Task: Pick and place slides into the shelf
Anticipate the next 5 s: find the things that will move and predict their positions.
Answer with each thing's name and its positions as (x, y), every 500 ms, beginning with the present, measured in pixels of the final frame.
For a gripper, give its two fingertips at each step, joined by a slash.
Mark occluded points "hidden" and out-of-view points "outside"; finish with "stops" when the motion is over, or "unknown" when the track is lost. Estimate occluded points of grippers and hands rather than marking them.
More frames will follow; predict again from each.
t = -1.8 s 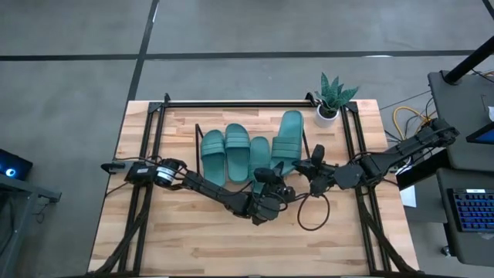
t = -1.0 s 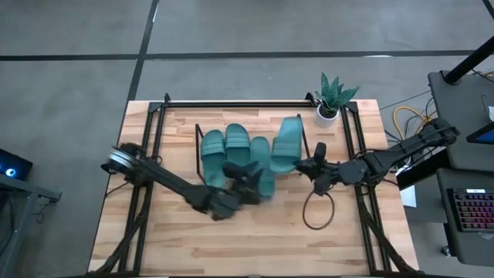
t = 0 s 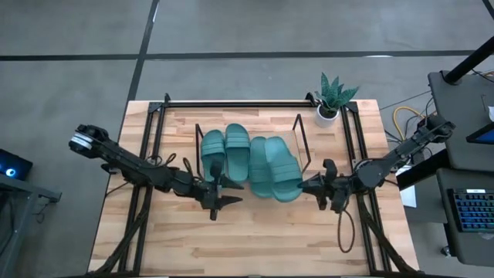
teal slide sandal: (283, 169) (283, 174) (283, 174) (284, 174) (283, 169) (280, 162) (276, 154) (276, 153) (277, 151) (280, 149) (284, 154)
robot's left gripper: (243, 189)/(242, 198) (253, 167)/(254, 175) (265, 161)/(265, 168) (268, 158)/(268, 162) (266, 154)/(266, 156) (259, 146)/(259, 147) (258, 144)/(258, 146) (257, 142)/(257, 143) (258, 142)/(258, 144) (250, 133)/(253, 143) (226, 135)/(230, 148)
robot's right gripper: (297, 188)/(297, 187) (300, 192)/(300, 191) (300, 192)/(300, 191) (300, 191)/(301, 191) (300, 189)/(302, 184) (296, 189)/(297, 178) (288, 181)/(290, 172) (294, 180)/(296, 170) (294, 176)/(294, 175) (296, 172)/(296, 171) (292, 175)/(292, 174)

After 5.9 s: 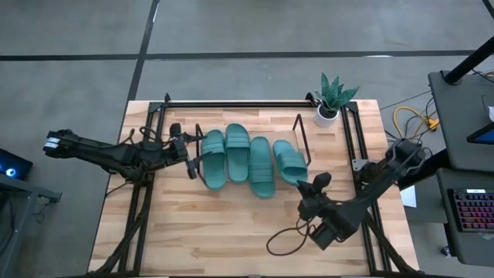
robot's left gripper: (206, 137)/(211, 150) (211, 139)/(216, 152) (212, 139)/(216, 152) (213, 140)/(217, 153) (213, 140)/(217, 153) (214, 142)/(218, 155) stops
robot's right gripper: (297, 182)/(297, 182) (297, 184)/(297, 183) (294, 183)/(294, 183) (295, 182)/(296, 180) (293, 189)/(295, 181) (290, 195)/(292, 184) (272, 202)/(275, 191) (279, 229)/(275, 220) (288, 158)/(288, 156) (309, 161)/(309, 161) (317, 165)/(317, 165)

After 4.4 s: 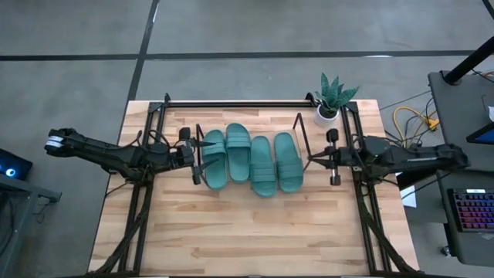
robot's left gripper: (215, 144)/(218, 157) (216, 144)/(219, 158) (220, 157)/(220, 171) (216, 159)/(216, 160) (200, 160)/(200, 161) (191, 167)/(191, 168) (195, 171)/(195, 172) stops
robot's right gripper: (306, 158)/(306, 158) (317, 164)/(317, 164) (313, 169)/(313, 169) (312, 169)/(312, 169) (311, 172)/(311, 172) (310, 172)/(310, 172) (310, 168)/(310, 168) stops

